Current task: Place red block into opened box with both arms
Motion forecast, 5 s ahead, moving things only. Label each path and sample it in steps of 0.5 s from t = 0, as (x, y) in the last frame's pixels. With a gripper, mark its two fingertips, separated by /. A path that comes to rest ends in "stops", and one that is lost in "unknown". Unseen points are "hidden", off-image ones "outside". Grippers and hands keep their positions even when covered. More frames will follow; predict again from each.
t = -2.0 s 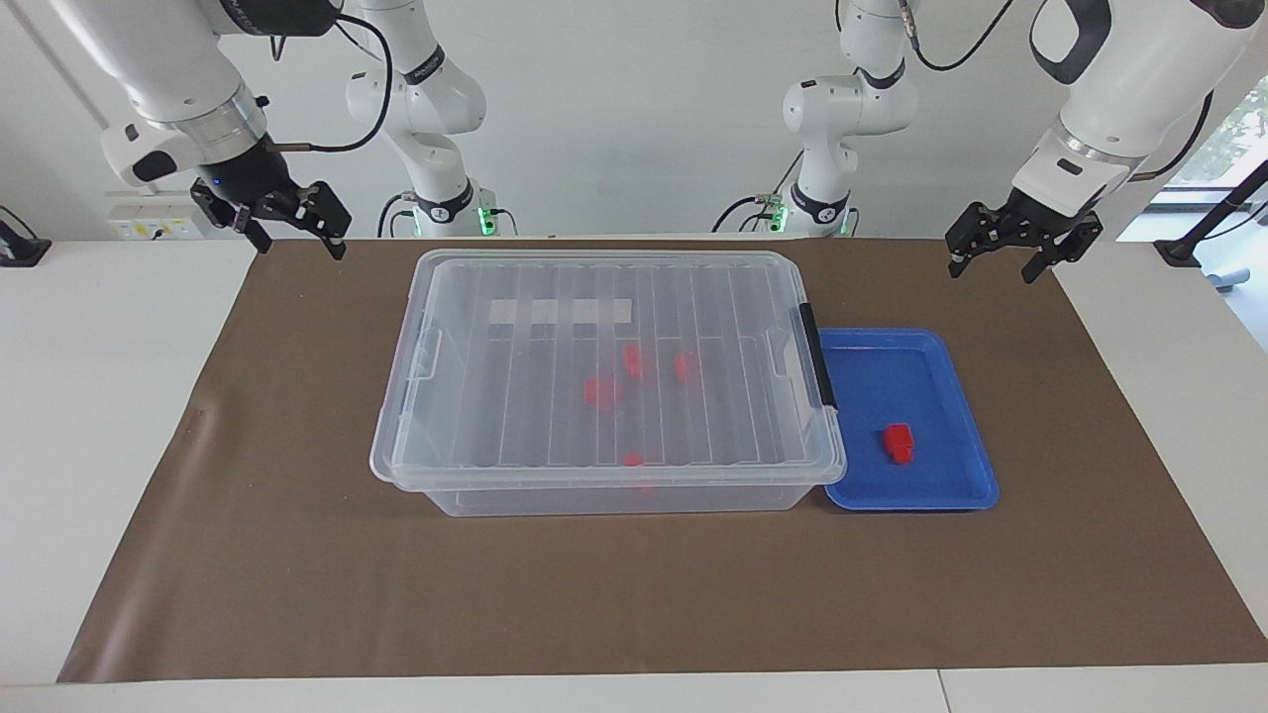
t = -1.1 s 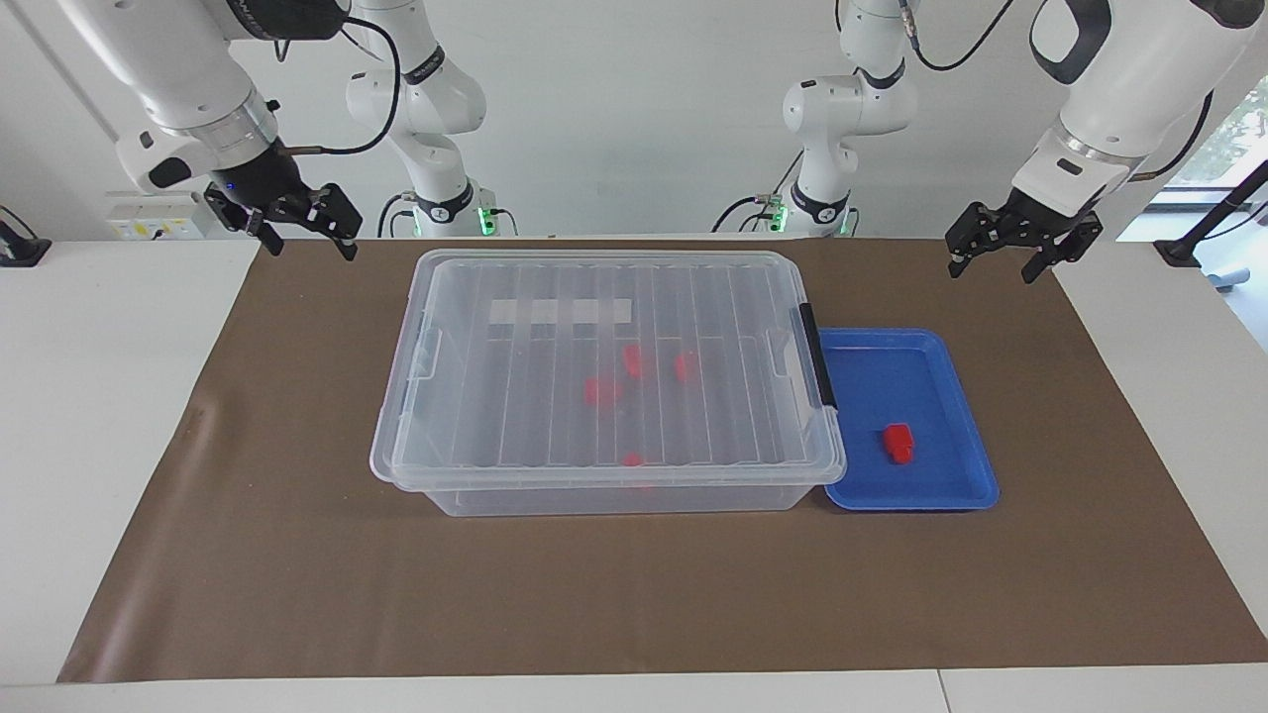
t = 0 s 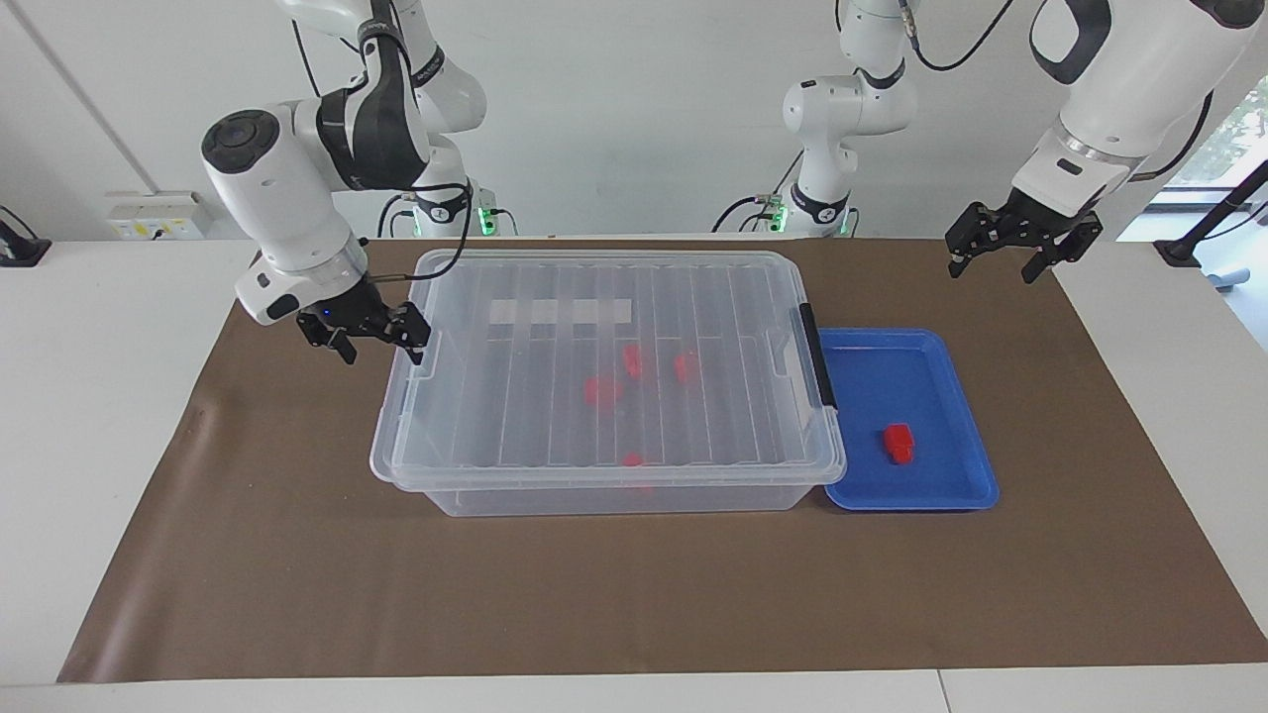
clear plastic box lid: (608, 360) (608, 360) (599, 360) (571, 359) (543, 358) (513, 358) (491, 356) (478, 356) (474, 356) (464, 356) (458, 356)
red block: (897, 444) (897, 444) (897, 444) (897, 444) (897, 444) (897, 444) (898, 444) (903, 444) (923, 413) (896, 367) (778, 347)
robot's left gripper: (961, 270)/(1030, 274) (962, 271)/(1031, 274) (954, 311)/(1021, 314) (907, 393)/(968, 397) (885, 435)/(941, 439) (879, 444)/(932, 446) (877, 442)/(929, 441) (892, 443)/(911, 443) (910, 414)/(931, 414) (879, 363)/(902, 364) (759, 345)/(781, 344)
robot's right gripper: (355, 359)/(417, 361) (350, 370)/(413, 370) (339, 375)/(402, 372) (310, 378)/(374, 373) (282, 377)/(347, 372) (251, 375)/(317, 368) (229, 372)/(295, 364) (219, 371)/(285, 363) (211, 372)/(278, 363) (200, 371)/(268, 362) (194, 370)/(262, 361)

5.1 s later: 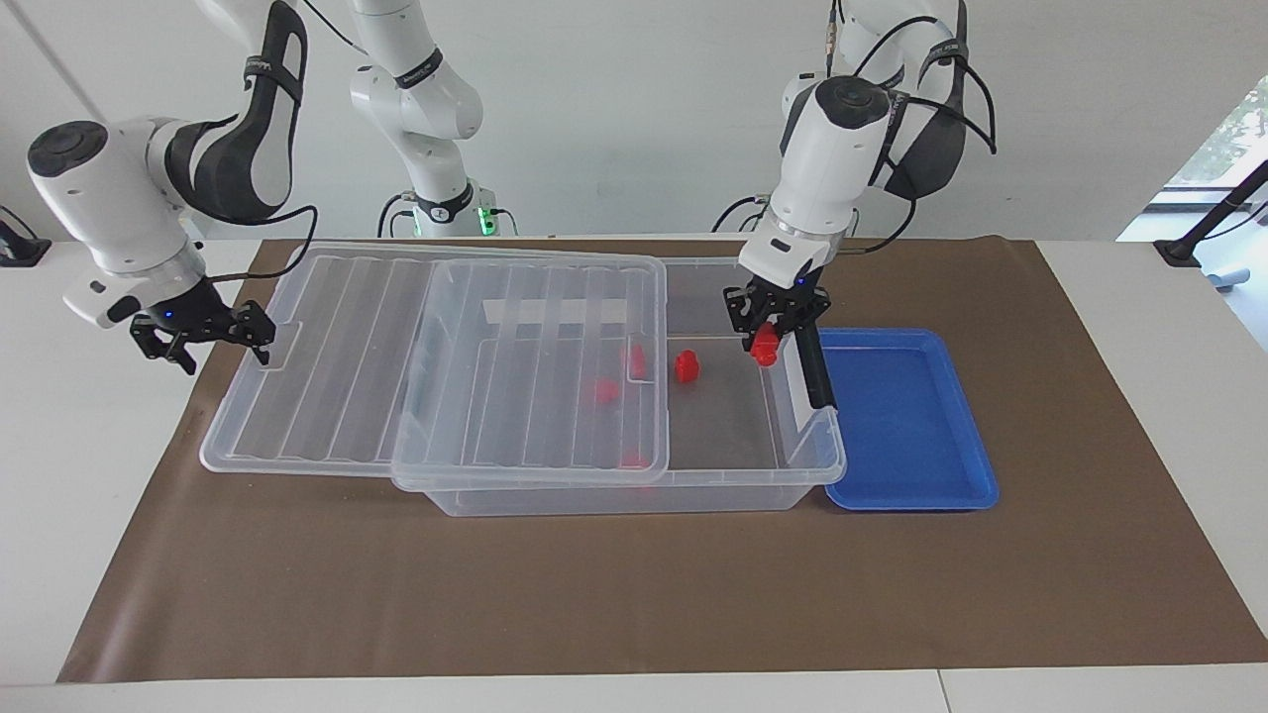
clear plastic box lid: (458, 356) (456, 356) (456, 356) (456, 356) (456, 356) (456, 356) (456, 356) (456, 356) (456, 356) (468, 356) (488, 358)
red block: (765, 345) (731, 397) (723, 426) (726, 438) stops
robot's left gripper: (751, 347)/(773, 346) (718, 400)/(739, 398) (712, 431)/(731, 428) (709, 440)/(738, 437) (701, 428)/(756, 423) (733, 368)/(793, 360) (820, 345)/(882, 341) (878, 337)/(943, 334) (945, 307)/(1014, 309) (977, 279)/(1046, 283) (968, 274)/(1036, 279)
robot's right gripper: (193, 369)/(261, 361) (190, 369)/(258, 360) (196, 366)/(266, 355) (215, 315)/(291, 304) (211, 294)/(287, 284) (173, 290)/(250, 285) (165, 332)/(223, 327) (183, 362)/(184, 362) (220, 371)/(220, 371) (241, 376)/(241, 376) (262, 380)/(262, 380)

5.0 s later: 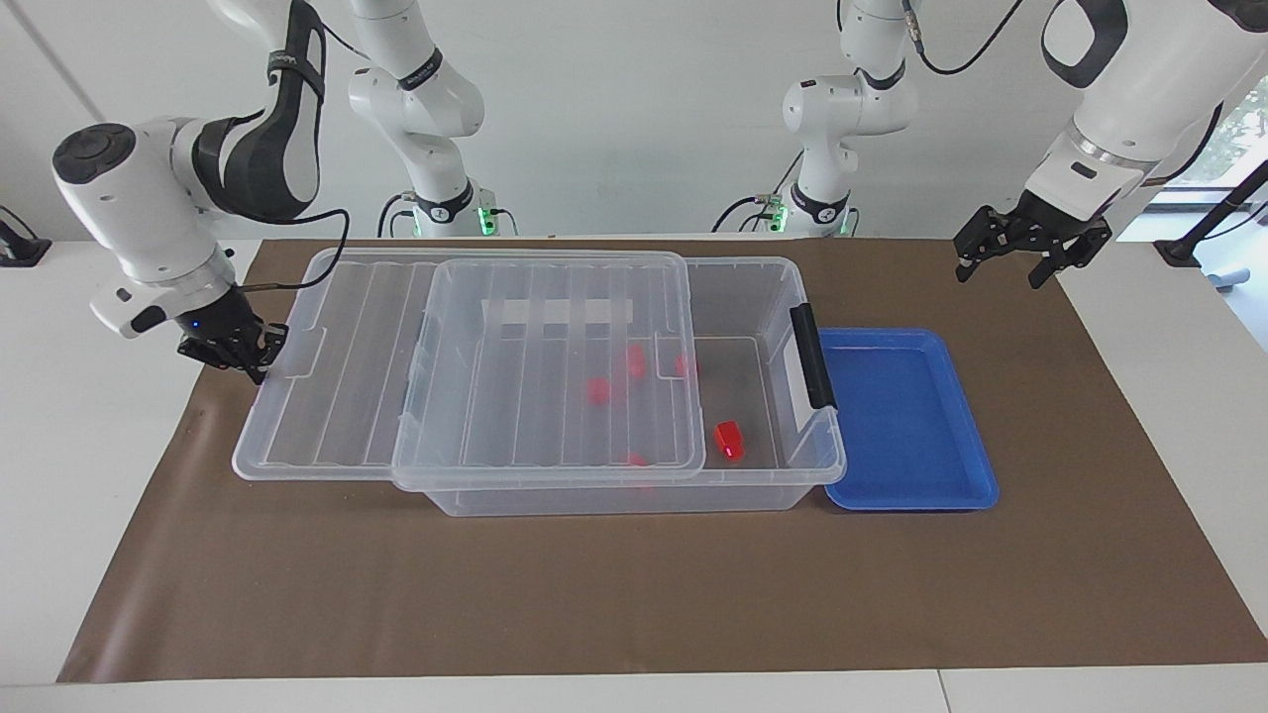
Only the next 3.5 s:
clear plastic box lid: (487, 358) (520, 359) (560, 360) (586, 360) (596, 360) (604, 360) stops
robot's right gripper: (261, 380)/(262, 380) (296, 384)/(296, 384) (338, 385)/(339, 385) (366, 384)/(367, 384) (374, 383)/(374, 383) (386, 382)/(387, 382) (384, 377)/(385, 377) (324, 309)/(349, 310)

